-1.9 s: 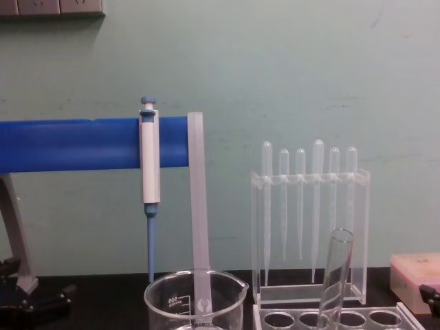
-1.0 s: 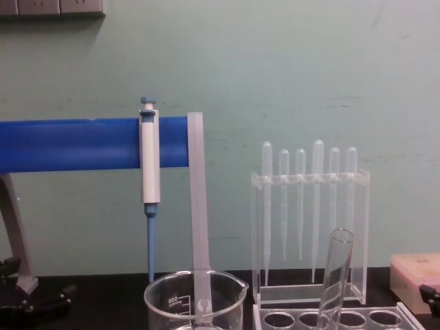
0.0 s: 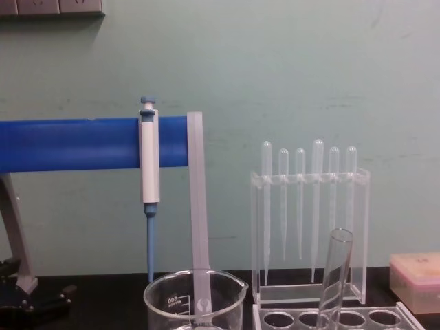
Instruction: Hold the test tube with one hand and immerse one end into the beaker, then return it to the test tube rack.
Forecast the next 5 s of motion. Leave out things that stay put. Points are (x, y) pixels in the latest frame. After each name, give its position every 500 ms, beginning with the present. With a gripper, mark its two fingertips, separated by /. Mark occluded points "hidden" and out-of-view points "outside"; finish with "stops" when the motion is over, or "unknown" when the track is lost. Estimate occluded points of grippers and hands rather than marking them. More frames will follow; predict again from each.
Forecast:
glass test tube: (331, 302) (331, 302) (331, 302) (331, 302) (331, 302) (331, 302) (331, 302) (336, 300) (335, 288) (332, 255) (331, 226)
right black gripper: outside (397, 263)/(390, 313) (346, 276)/(338, 329) (327, 263)/(318, 320) (322, 258)/(313, 316) (319, 263)/(312, 309) (318, 270)/(313, 299) (318, 274)/(316, 293) (319, 258)/(316, 277) (317, 223)/(313, 238) (316, 191)/(312, 203)

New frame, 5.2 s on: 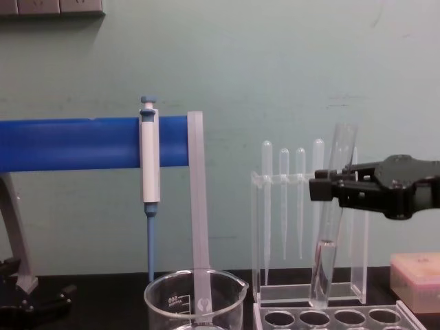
glass test tube: (331, 216) (327, 203) (300, 168) (239, 143) (198, 166) (197, 207) (197, 249) (198, 264) (200, 270) (200, 274) (201, 278)
right black gripper: (317, 179)/(312, 190) (313, 166)/(308, 175) (285, 133)/(279, 141) (224, 110)/(217, 116) (184, 131)/(176, 139) (182, 173)/(174, 184) (180, 215)/(172, 228) (181, 232)/(173, 247) (183, 239)/(175, 254) (183, 243)/(175, 258) (184, 248)/(176, 263)

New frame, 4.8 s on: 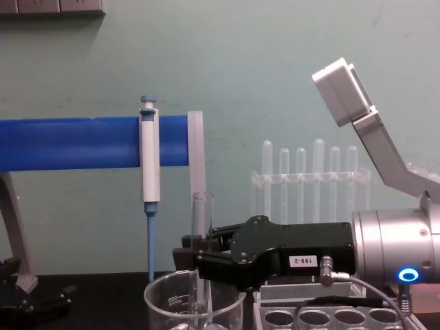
glass test tube: (201, 275) (200, 282) stops
right black gripper: (184, 245)/(176, 259) (184, 253)/(175, 268) stops

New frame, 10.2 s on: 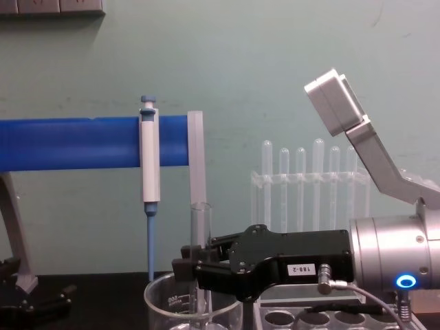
glass test tube: (200, 283) (200, 283) (200, 283) (200, 283) (200, 283) (200, 283) (200, 283) (200, 283) (200, 283) (200, 263) (199, 216)
right black gripper: (184, 255)/(175, 270) (184, 255)/(175, 270) (184, 255)/(175, 270) (184, 255)/(175, 270) (184, 255)/(175, 270) (184, 255)/(175, 270) (184, 255)/(175, 270) (184, 255)/(175, 270) (184, 255)/(175, 270) (184, 231)/(175, 245) (182, 179)/(174, 191)

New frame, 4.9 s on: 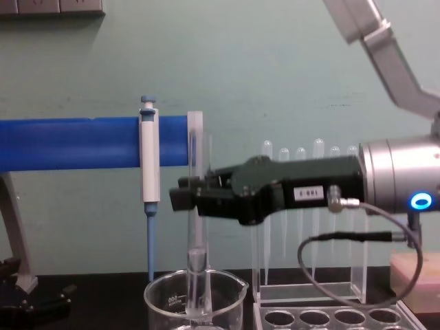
glass test tube: (198, 225) (223, 175) (291, 175) (340, 212) (343, 233) (332, 248) (330, 264) (331, 276) (333, 287) (334, 297) (335, 303)
right black gripper: (181, 187)/(173, 199) (206, 140)/(198, 150) (272, 138)/(265, 149) (322, 174)/(315, 187) (327, 196)/(320, 209) (317, 211)/(310, 225) (316, 231)/(308, 246) (317, 247)/(309, 262) (318, 259)/(310, 274) (318, 263)/(308, 282) (318, 261)/(305, 284)

